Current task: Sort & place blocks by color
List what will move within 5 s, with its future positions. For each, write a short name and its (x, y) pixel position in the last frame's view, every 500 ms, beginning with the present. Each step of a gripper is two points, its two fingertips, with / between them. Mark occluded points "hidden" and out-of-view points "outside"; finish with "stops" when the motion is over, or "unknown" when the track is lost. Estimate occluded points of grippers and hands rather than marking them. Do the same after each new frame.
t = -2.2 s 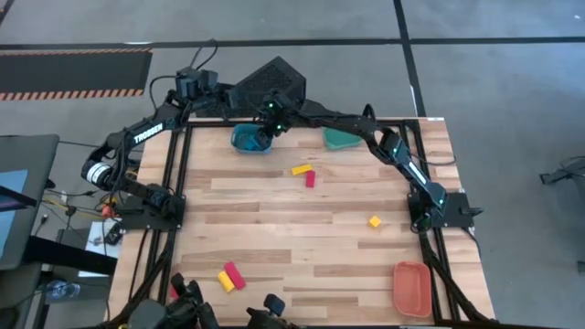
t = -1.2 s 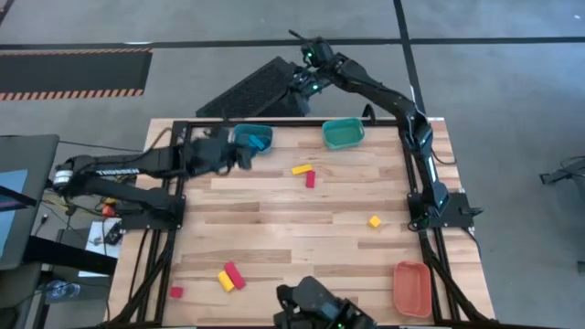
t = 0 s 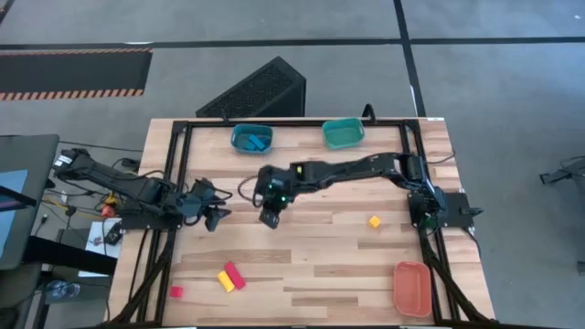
short red block: hidden (310, 179) (310, 179) (310, 179) hidden hidden (311, 170) (320, 162) (331, 153) (334, 147) (341, 124)
robot's left gripper: (226, 204)/(231, 212) (227, 204)/(231, 213) (227, 199)/(232, 209) (234, 185)/(240, 193) (235, 183)/(240, 191) (234, 182)/(240, 189) (254, 173)/(259, 178) (285, 158)/(289, 163) (306, 148)/(309, 153) (315, 148)/(318, 152) (300, 147)/(305, 152)
robot's right gripper: (260, 215)/(261, 214) (282, 233)/(283, 231) (306, 195)/(306, 195) (304, 182)/(314, 180) (302, 186)/(312, 182) (310, 185)/(315, 182) (313, 179)/(317, 171) (326, 173)/(330, 165) (338, 160)/(341, 151) (338, 154)/(341, 147) (339, 125)/(345, 120)

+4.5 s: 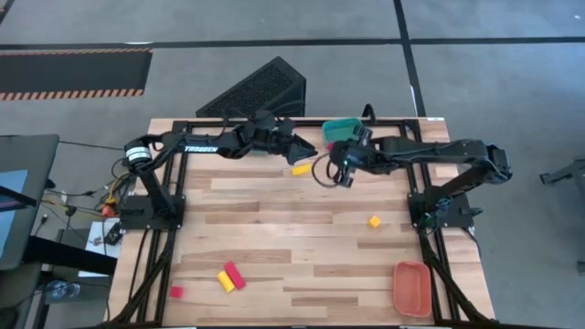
short red block: (334, 147) (341, 124) (344, 125) hidden (335, 138) stops
long red block: (235, 275) (235, 275) (235, 275) (235, 275) (235, 275) (235, 275) (235, 275) (235, 275) (235, 275) (239, 270) (262, 254)
robot's left gripper: (315, 148)/(318, 152) (300, 147)/(305, 152) (254, 145)/(262, 153) (229, 163)/(234, 174) (223, 197)/(226, 208) (237, 206)/(242, 214) (237, 244)/(240, 253) (223, 258)/(227, 268) stops
robot's right gripper: (338, 154)/(341, 147) (339, 125)/(345, 120) (336, 133)/(344, 127) (309, 144)/(317, 137) (274, 208)/(279, 198) (287, 255)/(291, 244) (288, 274)/(289, 259) (250, 289)/(250, 272) (242, 301)/(238, 286) (245, 295)/(243, 280) (270, 276)/(268, 261)

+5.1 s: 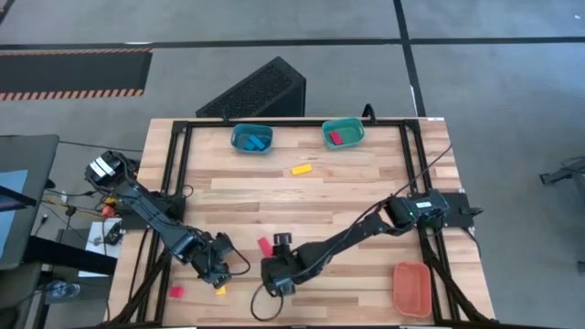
long red block: (267, 250) (268, 250) (267, 249) (264, 248) (270, 239) (294, 227) (324, 186) (340, 147) (339, 134) stops
robot's left gripper: (224, 261)/(229, 271) (226, 260)/(231, 271) (228, 257)/(233, 268) (229, 254)/(233, 266) (234, 238)/(238, 249) (244, 217)/(248, 227) (249, 216)/(253, 227) (264, 198)/(267, 209) (264, 179)/(269, 188) (252, 177)/(260, 184) (239, 192)/(245, 201)
robot's right gripper: (273, 272)/(273, 258) (281, 266)/(290, 254) (269, 264)/(279, 254) (262, 264)/(271, 254) (272, 252)/(276, 246) (293, 233)/(298, 226) (328, 197)/(333, 193) (345, 150)/(350, 148) (341, 138)/(348, 136) (338, 133)/(349, 128) (329, 136)/(339, 131)

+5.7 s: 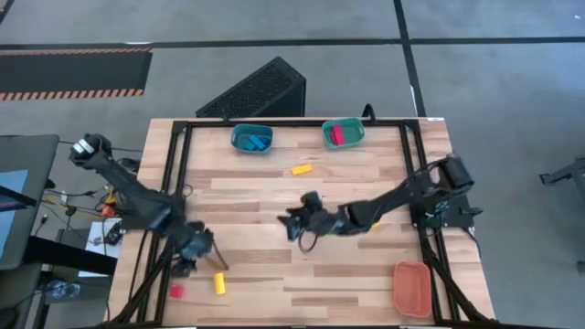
red cube: (176, 292) (176, 292) (176, 292) (176, 292) (178, 294) (207, 259) (249, 224) (272, 166) (277, 152) (285, 141) (294, 128)
robot's left gripper: (201, 258)/(197, 270) (187, 278)/(183, 291) (181, 287)/(176, 302) (176, 287)/(171, 300) (180, 288)/(178, 295) (209, 256)/(208, 263) (248, 222)/(248, 229) (279, 164)/(281, 170) (281, 153)/(283, 158) (289, 139)/(291, 144) (315, 134)/(316, 141)
robot's right gripper: (277, 215)/(286, 209) (256, 227)/(266, 220) (251, 226)/(260, 218) (252, 226)/(261, 217) (252, 228)/(261, 220) (261, 219)/(269, 207) (314, 193)/(325, 184) (315, 191)/(316, 187) (330, 163)/(328, 158) (332, 156)/(331, 154) (333, 145)/(333, 145)

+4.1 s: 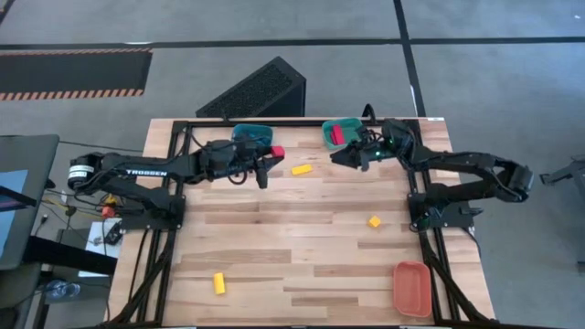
red cube: (277, 152) (286, 139) (296, 126) (305, 112) (302, 102) (302, 108) (297, 100) (292, 96) (308, 73) hidden hidden
robot's left gripper: (280, 151)/(283, 156) (296, 139)/(298, 144) (315, 130)/(316, 136) (307, 111)/(309, 117) (304, 99)/(306, 106) (304, 106)/(306, 113) (299, 99)/(301, 105) (295, 94)/(296, 101) (286, 80)/(292, 90) (274, 87)/(285, 95) (270, 81)/(282, 89)
robot's right gripper: (331, 160)/(329, 155) (332, 155)/(331, 153) (333, 143)/(333, 144) (338, 126)/(339, 129) (339, 111)/(338, 116) (312, 101)/(310, 106) (292, 106)/(290, 112) (292, 94)/(290, 99) (304, 72)/(304, 74) (331, 111)/(337, 111) (350, 129)/(356, 127)

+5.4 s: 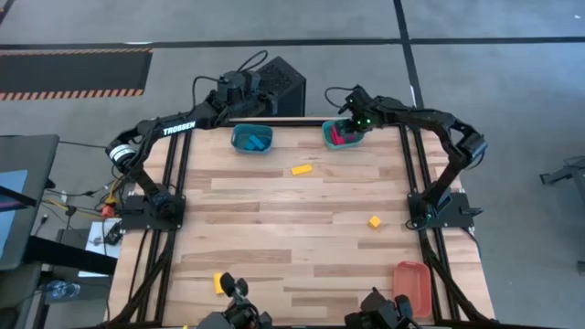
yellow rectangular block: (302, 169) (302, 169) (302, 169) (302, 169) (302, 169) (300, 184) (299, 192) hidden hidden (287, 175) (312, 170)
robot's left gripper: (269, 81)/(282, 89) (270, 88)/(282, 95) (278, 94)/(289, 103) (262, 108)/(274, 115) (245, 120)/(259, 128) (256, 136)/(270, 145) (257, 151)/(269, 164) (251, 139)/(259, 157) (253, 122)/(260, 139) (252, 126)/(256, 144) (277, 148)/(281, 164)
robot's right gripper: (343, 130)/(353, 128) (339, 131)/(348, 129) (318, 133)/(324, 129) (297, 167)/(297, 156) (297, 177)/(297, 167) (302, 190)/(303, 180) (296, 196)/(297, 185) (294, 203)/(298, 195) (282, 203)/(286, 201) (274, 187)/(278, 185) (305, 174)/(308, 169)

